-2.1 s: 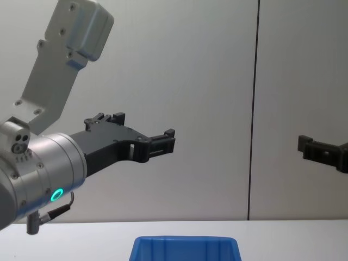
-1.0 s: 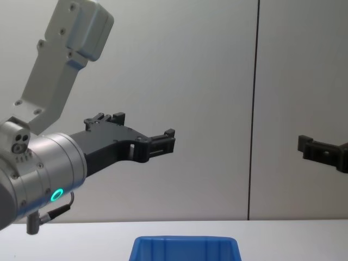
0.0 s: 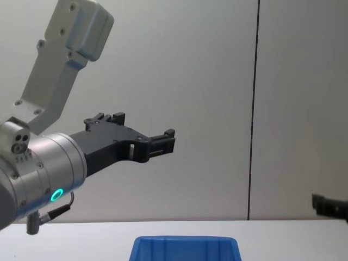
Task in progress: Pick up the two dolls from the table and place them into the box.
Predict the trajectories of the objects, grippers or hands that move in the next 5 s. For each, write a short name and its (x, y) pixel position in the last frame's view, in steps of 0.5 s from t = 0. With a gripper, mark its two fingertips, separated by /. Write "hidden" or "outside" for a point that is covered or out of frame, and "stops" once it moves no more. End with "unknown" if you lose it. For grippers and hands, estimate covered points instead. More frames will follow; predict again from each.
blue plush toy: hidden hidden hidden hidden hidden hidden hidden (300, 221) (262, 212) (210, 201) hidden
robot's right gripper: (319, 203)/outside (330, 250)/outside outside outside outside outside outside (309, 252)/(324, 247) (254, 205)/(265, 201) (188, 211)/(206, 203) (166, 223)/(201, 209)

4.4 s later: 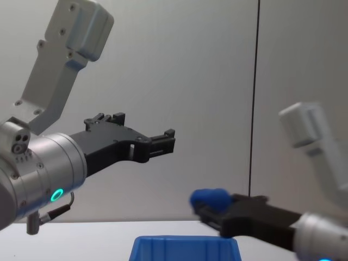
robot's right gripper: (201, 207)/(215, 201) (166, 223)/(197, 209) (189, 226)/(227, 212) (232, 240)/(275, 228) outside outside outside outside (274, 249)/(291, 245) (239, 210)/(255, 205) (186, 210)/(217, 201)

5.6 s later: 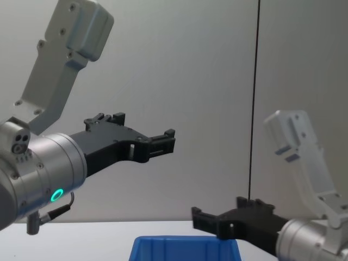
robot's left gripper: (121, 118)/(167, 134) (121, 118)/(167, 134) (118, 122)/(164, 138) (99, 143)/(146, 157) (89, 184)/(135, 195) (76, 229)/(121, 238) (65, 259)/outside outside outside outside outside
robot's right gripper: (195, 214)/(237, 204) (245, 218)/(291, 209) (283, 224)/(333, 215) (295, 226)/(346, 216) (298, 226)/outside stops

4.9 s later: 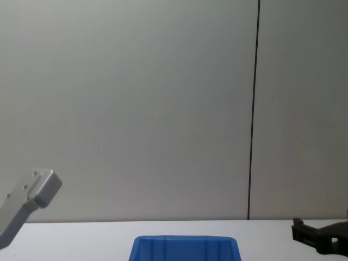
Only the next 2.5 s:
brown toy lion: hidden (91, 241) (114, 199) (152, 211) (178, 259) (176, 258)
robot's left gripper: outside (73, 243)/(91, 248) (100, 194)/(117, 200) (135, 169)/(154, 177) (167, 157)/(198, 172) (197, 154)/(227, 170)

